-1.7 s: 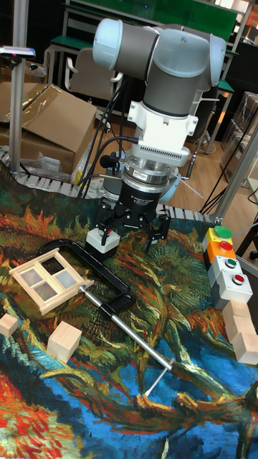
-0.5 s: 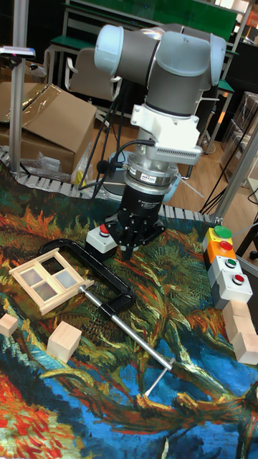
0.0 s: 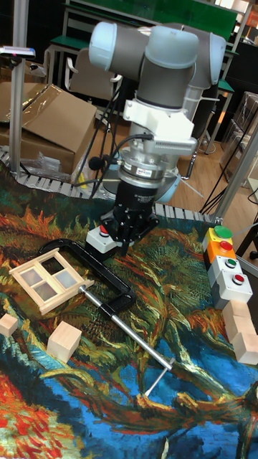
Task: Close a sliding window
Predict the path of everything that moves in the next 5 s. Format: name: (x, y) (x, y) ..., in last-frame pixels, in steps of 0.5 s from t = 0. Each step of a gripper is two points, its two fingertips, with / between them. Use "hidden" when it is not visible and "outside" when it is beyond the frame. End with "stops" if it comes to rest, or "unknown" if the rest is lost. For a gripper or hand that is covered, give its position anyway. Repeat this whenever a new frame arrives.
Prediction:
black two-finger gripper: (122, 255)/(125, 255) (116, 251)/(119, 252) (114, 250)/(117, 251) (107, 255)/(110, 255) (98, 262)/(101, 262) (94, 269)/(97, 269) (87, 274)/(90, 273) (80, 275)/(83, 275) (76, 276)/(78, 275) (72, 276)/(75, 276) (69, 277)/(72, 277)

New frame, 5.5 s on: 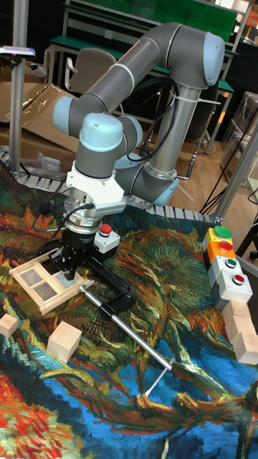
black two-finger gripper: (69, 280)/(71, 280) (67, 280)/(70, 279) (67, 279)/(70, 278) (67, 278)/(70, 278) (66, 278)/(69, 277) stops

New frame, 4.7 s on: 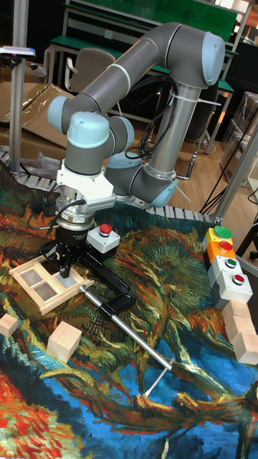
wood-framed sliding window pane: (66, 279) (66, 279) (65, 278) (65, 278) (64, 277) (63, 275) (60, 272) (58, 269) (58, 269) (57, 268) (56, 266)
black two-finger gripper: (64, 278)/(67, 277) (64, 278)/(67, 277) (63, 277)/(66, 276) (63, 276)/(66, 275) (62, 275)/(65, 274) (61, 273)/(64, 272) (59, 269)/(62, 268) (57, 265)/(60, 265) (57, 266)/(60, 265) (56, 266)/(59, 265) (54, 265)/(57, 264)

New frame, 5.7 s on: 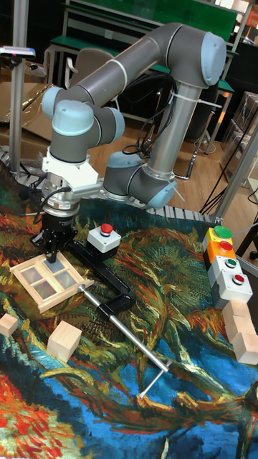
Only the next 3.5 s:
black two-finger gripper: (51, 263)/(54, 262) (59, 262)/(62, 261) (67, 260)/(70, 260) (76, 259)/(79, 259) (86, 262)/(89, 262) (98, 266)/(101, 265) (112, 269)/(115, 268) (126, 272)/(129, 271)

